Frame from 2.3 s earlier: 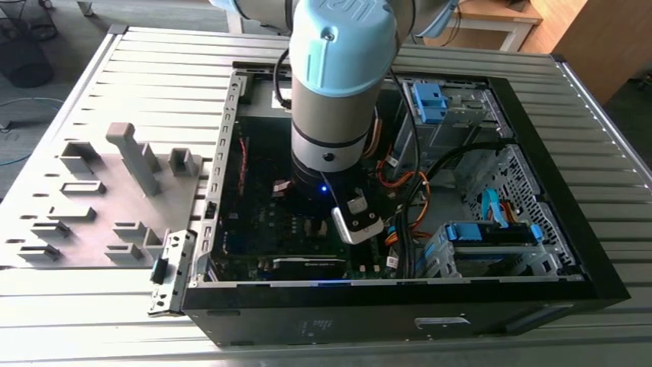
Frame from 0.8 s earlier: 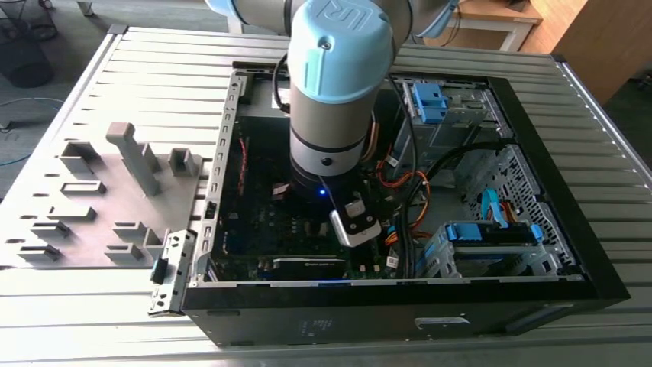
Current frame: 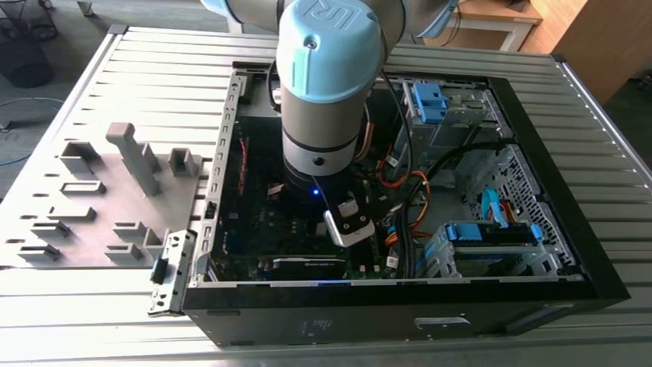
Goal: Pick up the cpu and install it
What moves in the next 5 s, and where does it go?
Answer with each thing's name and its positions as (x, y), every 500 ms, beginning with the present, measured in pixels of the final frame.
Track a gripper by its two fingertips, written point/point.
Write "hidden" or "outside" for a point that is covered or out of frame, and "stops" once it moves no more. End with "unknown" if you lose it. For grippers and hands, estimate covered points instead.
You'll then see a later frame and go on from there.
gripper: (317, 228)/(316, 228) (317, 228)/(316, 228) (321, 229)/(312, 228) (327, 229)/(306, 228) stops

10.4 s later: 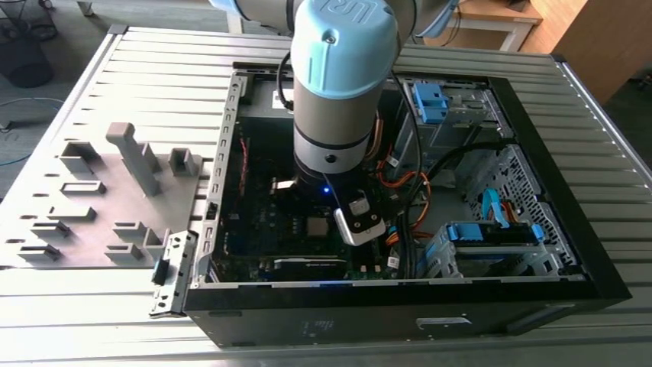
gripper: (338, 227)/(311, 226) (335, 227)/(314, 226) (327, 227)/(322, 227) (325, 227)/(324, 227) stops

